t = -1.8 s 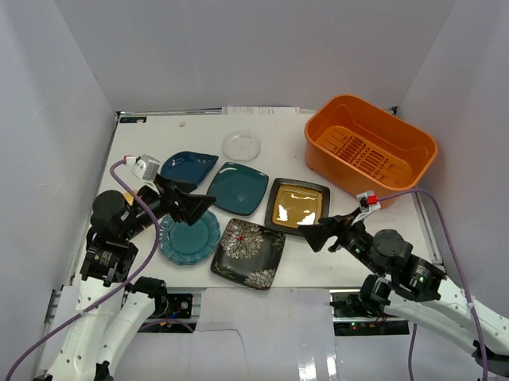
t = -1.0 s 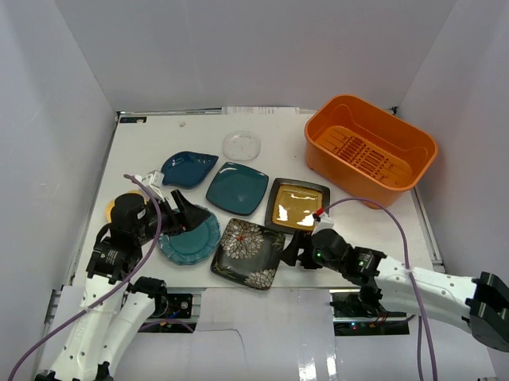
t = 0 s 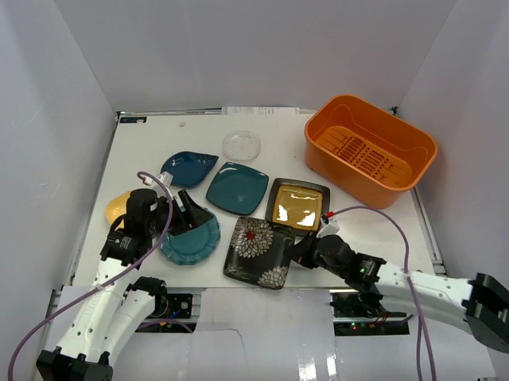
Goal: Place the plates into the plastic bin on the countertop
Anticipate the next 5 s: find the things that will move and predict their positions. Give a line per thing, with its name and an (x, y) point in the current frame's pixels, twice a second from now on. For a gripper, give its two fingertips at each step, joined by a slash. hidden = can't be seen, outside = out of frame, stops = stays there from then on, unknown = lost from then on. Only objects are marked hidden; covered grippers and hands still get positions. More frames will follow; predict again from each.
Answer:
black floral square plate: (259, 252) (329, 118) (363, 115) (361, 147) (356, 156) stops
amber square plate with dark rim: (297, 208) (297, 208) (297, 208) (297, 208) (297, 208) (298, 207) (290, 213) (287, 229) (285, 240) (285, 238) (287, 233)
robot's left gripper: (197, 221)/(212, 215) (214, 226)/(223, 221) (236, 234)/(247, 229) (249, 230)/(264, 224) (262, 220)/(277, 214) (270, 217)/(275, 215) (267, 222)/(269, 221) (258, 227)/(259, 227) (258, 225)/(259, 225) (258, 223)/(258, 223) (260, 221)/(261, 221)
robot's right gripper: (285, 250)/(285, 251) (349, 115)/(349, 116) (392, 127)/(393, 128) (376, 154)/(376, 154) (367, 149)/(383, 165) (353, 150)/(369, 164) (318, 193)/(335, 198) (311, 222)/(325, 228) (310, 232)/(324, 239) (308, 238)/(320, 247) (308, 235)/(310, 238)

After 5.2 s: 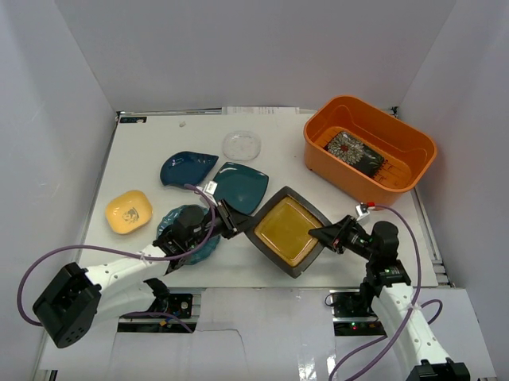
amber square plate with dark rim: (289, 231) (295, 175) (355, 116) (362, 130) (360, 145) (355, 153) stops
dark teal square plate: (238, 188) (238, 188) (238, 188) (238, 188) (238, 188) (238, 188) (238, 188) (238, 188) (238, 188) (242, 191) (251, 195)
robot's left gripper: (258, 221)/(259, 220) (235, 195)/(254, 195) (211, 206)/(232, 211) (209, 210)/(229, 218) (210, 211)/(231, 218) (210, 211)/(231, 218) (203, 208)/(225, 214) (190, 208)/(214, 210) stops
robot's right gripper: (309, 232)/(310, 232) (318, 173)/(319, 174) (378, 115)/(379, 117) (381, 136)/(382, 138) (378, 152)/(379, 154) (373, 157)/(389, 175) (371, 137)/(393, 153) (272, 209)/(290, 213) (250, 197)/(257, 205) (244, 206)/(246, 210) (260, 213)/(260, 213)

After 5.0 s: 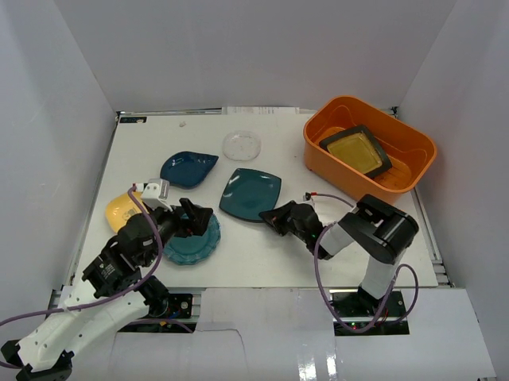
dark teal square plate: (251, 195) (276, 170) (361, 112) (365, 143) (365, 156) (367, 160) stops
teal scalloped round plate: (189, 235) (189, 235) (189, 235) (189, 235) (189, 235) (189, 235) (188, 235) (186, 236) (211, 236) (344, 118) (364, 139)
robot's left gripper: (186, 207)/(211, 208) (180, 205)/(205, 206) (182, 206)/(206, 207) (184, 206)/(209, 208) (185, 207)/(210, 208) (185, 207)/(209, 208) (179, 203)/(204, 203) (177, 203)/(203, 202) (176, 203)/(202, 202) (175, 203)/(201, 203) (183, 208)/(207, 203)
robot's right gripper: (260, 213)/(261, 213) (277, 187)/(278, 188) (370, 134)/(370, 135) (371, 159)/(371, 160) (367, 163)/(377, 180) (376, 148)/(396, 165) (244, 220)/(257, 219) (203, 228)/(211, 230) (232, 229)/(233, 230) (360, 118)/(360, 119) (386, 150)/(386, 151)

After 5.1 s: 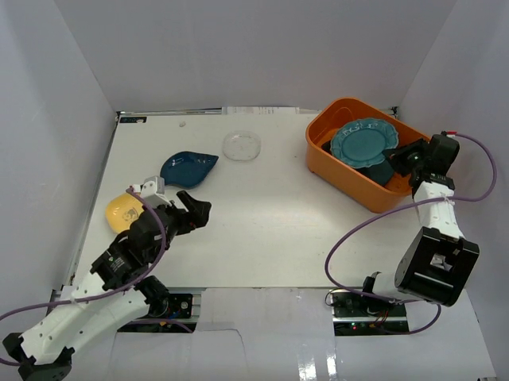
teal scalloped round plate: (364, 144) (364, 157) (367, 163) stops
dark blue leaf-shaped plate: (188, 169) (188, 169) (188, 169) (190, 168) (193, 167) (198, 180) (224, 190) (261, 187) (350, 143) (375, 140) (368, 154)
robot's left gripper: (186, 209)/(209, 203) (198, 205)/(219, 192) (187, 203)/(201, 185) (185, 193)/(195, 176) (187, 181)/(187, 181) (179, 191)/(179, 191) (210, 207)/(210, 207) (211, 214)/(220, 211) (207, 208)/(221, 212) (208, 214)/(222, 219) (203, 213)/(220, 213)
robot's right gripper: (385, 152)/(385, 153) (381, 165)/(383, 169) (384, 155)/(397, 174) (336, 149)/(356, 159) (308, 167)/(329, 172) (269, 181)/(289, 177) (250, 199)/(269, 190) (251, 192)/(252, 192) (359, 137)/(360, 138) (383, 153)/(383, 154) (376, 147)/(390, 162)

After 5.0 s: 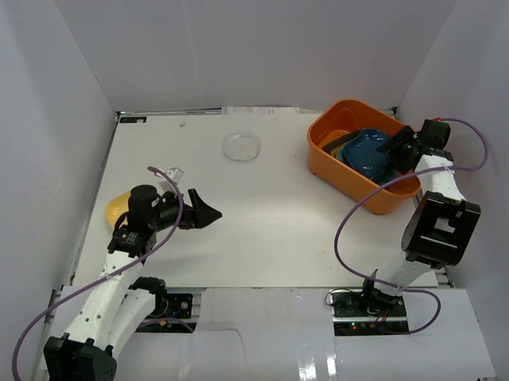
small clear glass plate: (242, 146) (242, 146) (242, 146) (242, 146) (242, 146) (242, 146) (242, 146) (252, 144) (376, 106) (365, 153) (368, 157)
small yellow panda plate: (129, 212) (129, 212) (129, 212) (129, 212) (133, 210) (146, 202) (169, 185) (197, 171) (247, 160) (319, 140) (353, 137)
robot's left gripper: (204, 213)/(221, 214) (184, 207)/(203, 197) (144, 229)/(157, 205) (130, 238)/(133, 213) (136, 240)/(138, 221) (136, 222)/(136, 222) (155, 200)/(155, 200) (179, 183)/(179, 183) (227, 168)/(227, 168) (296, 142)/(296, 142) (331, 140)/(331, 140)
robot's right gripper: (377, 149)/(389, 162) (310, 129)/(332, 135) (253, 196)/(273, 189) (255, 206)/(272, 196) (243, 178)/(263, 170) (253, 151)/(273, 149) (256, 149)/(265, 152) (253, 149)/(254, 149) (394, 117)/(395, 117) (372, 158)/(387, 172) (411, 123)/(429, 142)

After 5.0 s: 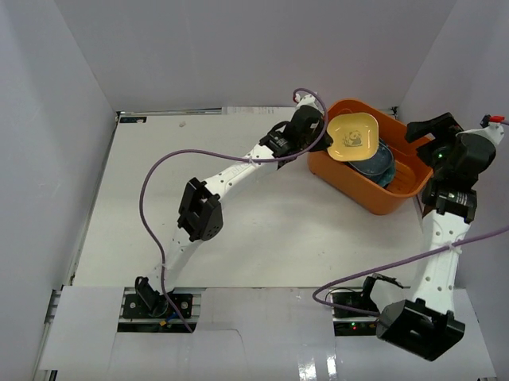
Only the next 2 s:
small yellow panda plate: (352, 137) (362, 136) (365, 147) (368, 153) (370, 155)
robot's left gripper: (330, 139)/(330, 139) (342, 141)/(342, 141) (340, 142)/(357, 138) (341, 121)/(364, 122) (246, 141)/(264, 157)
robot's right gripper: (410, 124)/(428, 143) (398, 124)/(415, 140) (394, 124)/(411, 141) (396, 121)/(415, 135) (364, 151)/(380, 153)

